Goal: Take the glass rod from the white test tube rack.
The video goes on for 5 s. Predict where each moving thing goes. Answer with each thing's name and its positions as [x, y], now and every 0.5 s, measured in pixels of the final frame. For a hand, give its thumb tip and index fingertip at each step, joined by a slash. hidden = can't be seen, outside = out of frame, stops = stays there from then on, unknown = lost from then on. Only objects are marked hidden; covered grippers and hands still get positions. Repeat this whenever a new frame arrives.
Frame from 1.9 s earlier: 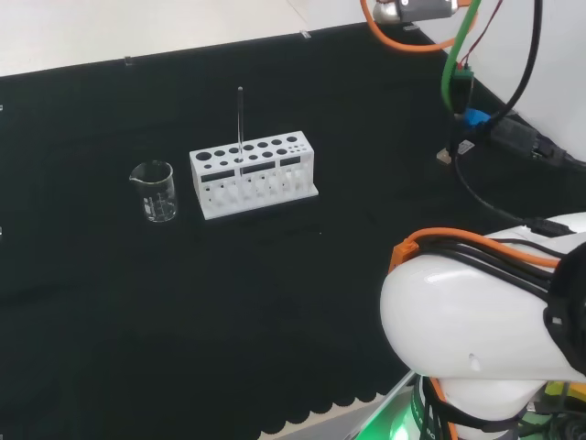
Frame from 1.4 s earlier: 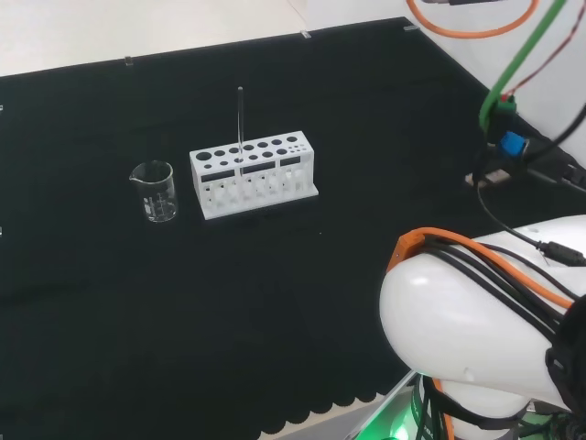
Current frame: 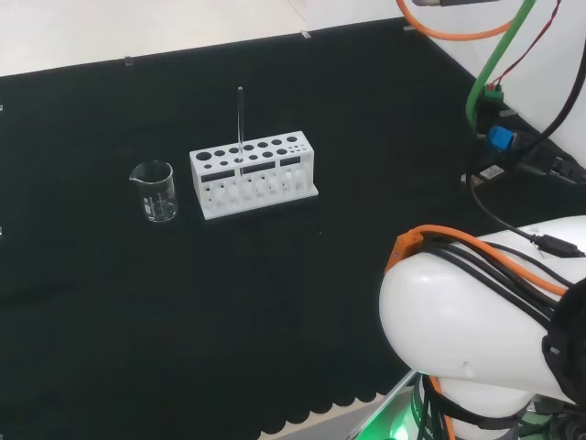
robot hand: outside outside outside outside [293, 15]/[298, 3] [285, 29]/[289, 15] [274, 40]/[278, 26] [261, 48]/[265, 34] [249, 58]/[254, 44] [240, 70]/[244, 58] [233, 82]/[236, 70]

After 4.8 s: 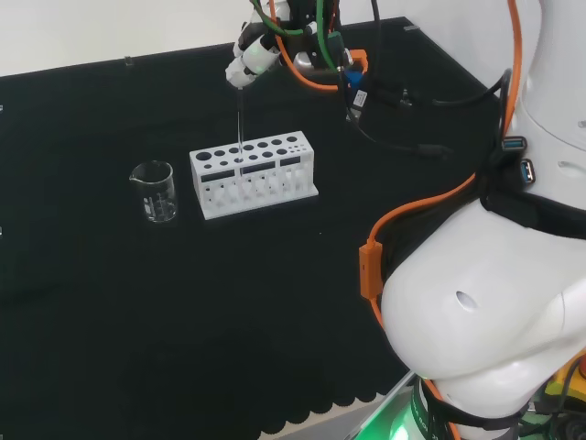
clear glass rod: [240, 143] [240, 143] [240, 143] [240, 143] [240, 143] [240, 143] [240, 143] [240, 143] [240, 144] [240, 138] [238, 124]
robot hand: [233, 80]/[237, 67] [232, 86]/[235, 73] [232, 90]/[235, 78] [235, 94]/[237, 83] [235, 102]/[237, 91] [233, 110]/[236, 99] [230, 112]/[233, 101] [233, 114]/[234, 104] [236, 114]/[236, 107] [240, 108]/[239, 101] [237, 93]/[235, 86]

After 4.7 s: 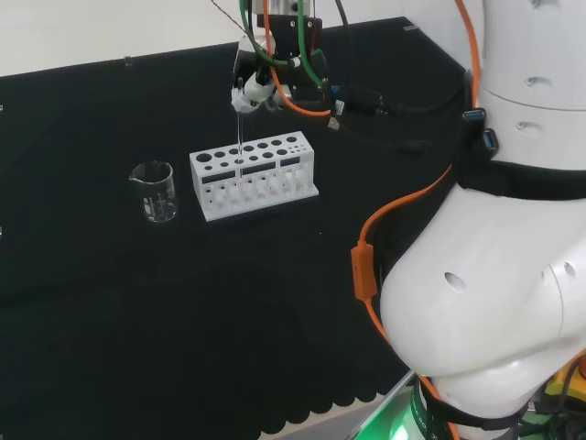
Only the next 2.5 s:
clear glass rod: [240, 135] [236, 116] [237, 103] [242, 89] [242, 82] [242, 83]
robot hand: [240, 104]/[239, 97] [234, 85]/[233, 78] [235, 71]/[233, 63] [240, 56]/[238, 49] [241, 49]/[239, 42] [241, 49]/[239, 42]

